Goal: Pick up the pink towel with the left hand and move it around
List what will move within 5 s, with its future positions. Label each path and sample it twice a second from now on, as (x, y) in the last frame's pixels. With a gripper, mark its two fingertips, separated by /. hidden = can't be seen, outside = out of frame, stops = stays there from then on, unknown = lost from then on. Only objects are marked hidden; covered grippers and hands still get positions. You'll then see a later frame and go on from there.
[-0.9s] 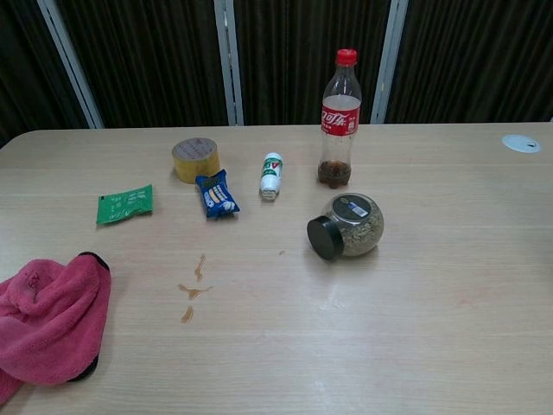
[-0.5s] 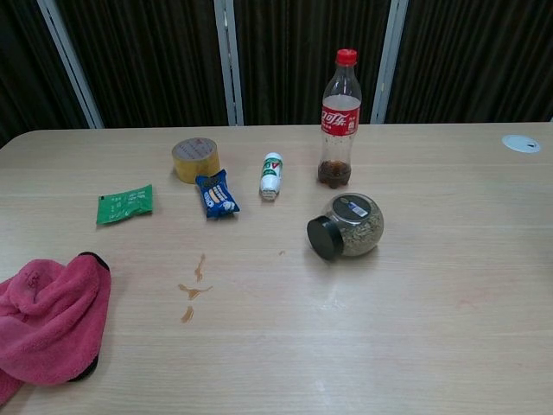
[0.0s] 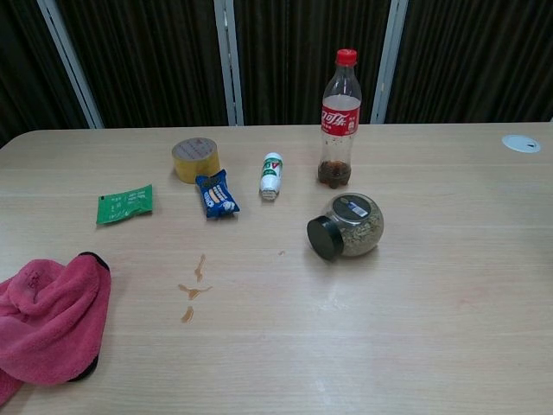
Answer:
pink towel: (45, 322) (45, 322) (45, 322) (45, 322) (45, 322) (48, 318) (68, 273) (192, 256) (226, 297) (164, 273) (139, 261)
left gripper: outside outside (44, 247)/(0, 328) (44, 270)/(1, 343) (31, 303)/(5, 348) (24, 296)/(16, 307) (69, 228)/(59, 243) (189, 209)/(181, 225) (218, 259)/(212, 273) (141, 243)/(137, 257) (125, 231)/(122, 244)

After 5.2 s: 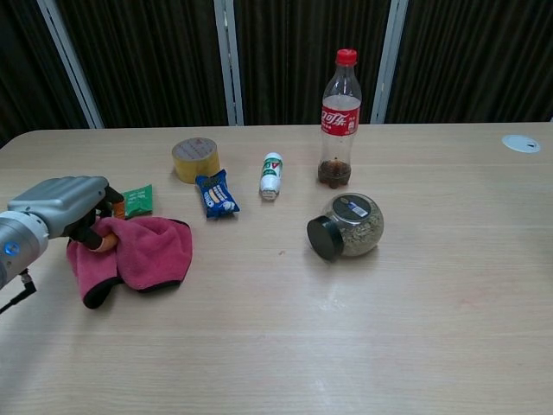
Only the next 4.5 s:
pink towel: (130, 257) (207, 261) (247, 278) (187, 264) (90, 217) (48, 206) (38, 242) (22, 259) (22, 282) (22, 282)
left gripper: (119, 226)/(116, 239) (226, 235)/(222, 250) (266, 253)/(263, 270) (163, 230)/(160, 244) (70, 174)/(66, 187) (31, 156)/(21, 169) (17, 125)/(3, 169) outside outside outside

